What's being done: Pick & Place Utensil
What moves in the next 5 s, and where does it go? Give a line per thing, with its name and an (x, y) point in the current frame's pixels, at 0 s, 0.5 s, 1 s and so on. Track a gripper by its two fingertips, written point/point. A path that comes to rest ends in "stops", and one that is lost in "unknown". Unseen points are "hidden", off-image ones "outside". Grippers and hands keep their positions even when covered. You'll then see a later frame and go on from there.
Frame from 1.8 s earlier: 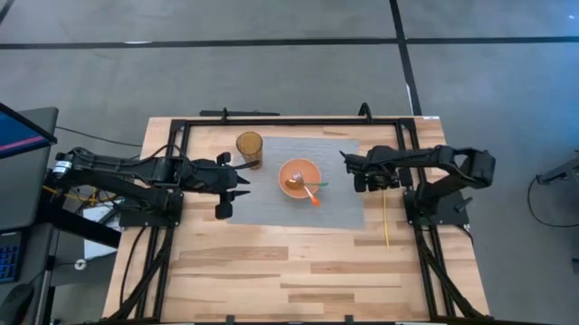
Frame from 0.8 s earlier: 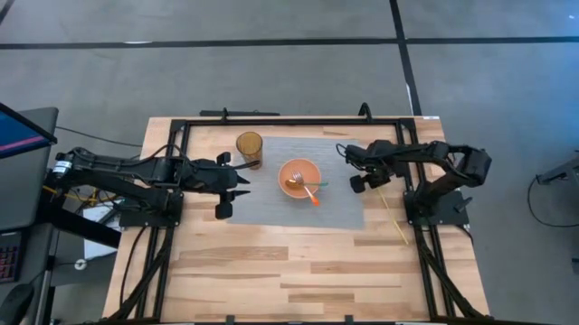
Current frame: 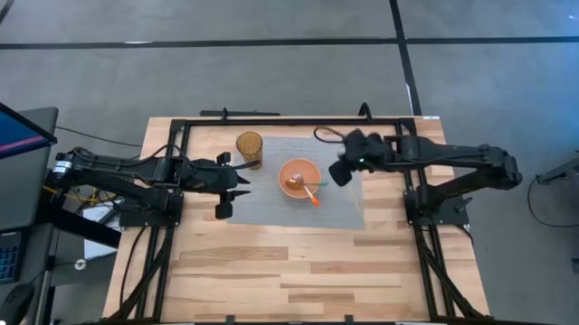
yellow straw: (356, 196) (301, 150) (256, 147) (255, 143) (257, 151) stops
left gripper: (251, 183)/(251, 191) (249, 182)/(250, 190) (244, 180)/(245, 188) (244, 180)/(245, 188) (243, 178)/(244, 186) (230, 158)/(231, 167) (214, 158)/(216, 167) (207, 158)/(209, 167) (212, 162)/(214, 169) (218, 167)/(221, 174) (222, 170)/(224, 178)
right gripper: (346, 168)/(344, 170) (291, 123)/(290, 125) (253, 132)/(253, 135) (256, 125)/(255, 130) (261, 127)/(256, 138) (298, 157)/(297, 171) (337, 166)/(337, 177) (365, 172)/(365, 181) (375, 174)/(375, 184) (369, 180)/(370, 190) (364, 185)/(365, 194)

